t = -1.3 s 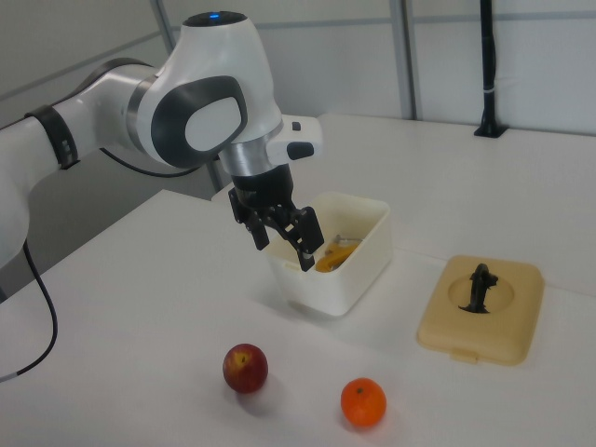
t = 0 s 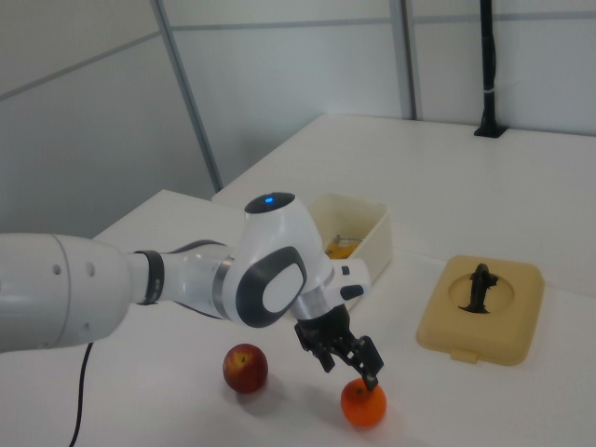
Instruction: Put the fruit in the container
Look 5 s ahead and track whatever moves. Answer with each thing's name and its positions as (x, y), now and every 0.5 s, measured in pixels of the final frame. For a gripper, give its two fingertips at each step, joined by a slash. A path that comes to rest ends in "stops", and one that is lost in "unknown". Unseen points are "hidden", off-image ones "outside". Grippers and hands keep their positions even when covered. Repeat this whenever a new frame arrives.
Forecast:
orange: (363, 402) (367, 406) (368, 369) (368, 321) (351, 275) (327, 240) (329, 272) stops
red apple: (245, 369) (245, 369) (245, 369) (245, 369) (245, 369) (245, 369) (245, 369) (245, 369) (245, 369) (245, 369) (249, 355)
gripper: (372, 384)/(332, 368) (395, 403)/(356, 388) (394, 409)/(362, 398) (398, 344)/(371, 326) (353, 272)/(335, 249) (341, 244)/(329, 221) (331, 242)/(317, 213) (302, 272)/(276, 255) (271, 317)/(236, 304) (266, 355)/(230, 347) (264, 375)/(230, 369)

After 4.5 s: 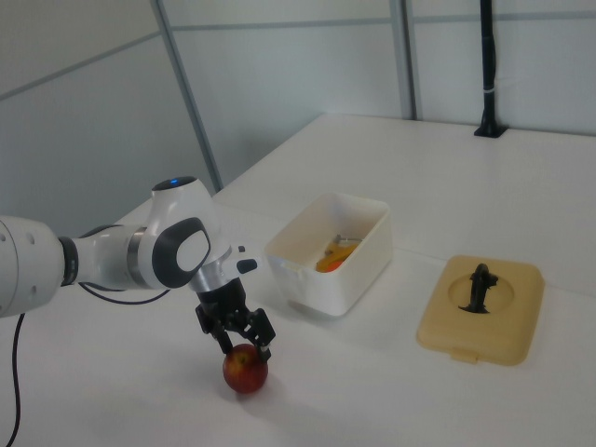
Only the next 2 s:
red apple: (245, 369) (249, 354) (258, 334) (282, 299) (307, 263)
gripper: (266, 357)/(230, 349) (264, 375)/(231, 369) (274, 325)/(241, 320) (293, 255)/(260, 248) (319, 239)/(292, 228)

